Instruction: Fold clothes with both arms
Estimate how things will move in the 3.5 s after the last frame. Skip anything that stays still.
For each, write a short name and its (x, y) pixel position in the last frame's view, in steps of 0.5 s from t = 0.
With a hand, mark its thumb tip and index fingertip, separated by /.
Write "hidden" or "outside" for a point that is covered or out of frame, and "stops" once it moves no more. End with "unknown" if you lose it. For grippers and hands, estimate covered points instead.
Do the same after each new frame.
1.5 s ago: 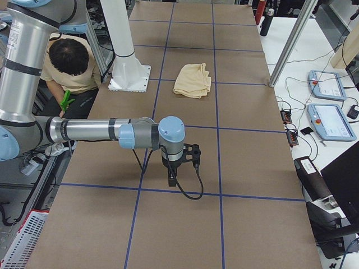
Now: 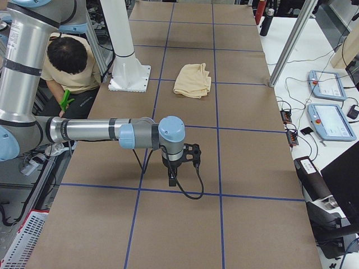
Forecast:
human hand: (64, 114)/(60, 120) (64, 114)/(60, 120) (64, 114)/(60, 120) (64, 114)/(60, 120) (65, 114)/(61, 120) (67, 115)/(63, 121) (72, 116)/(67, 121) (76, 117)/(71, 122)

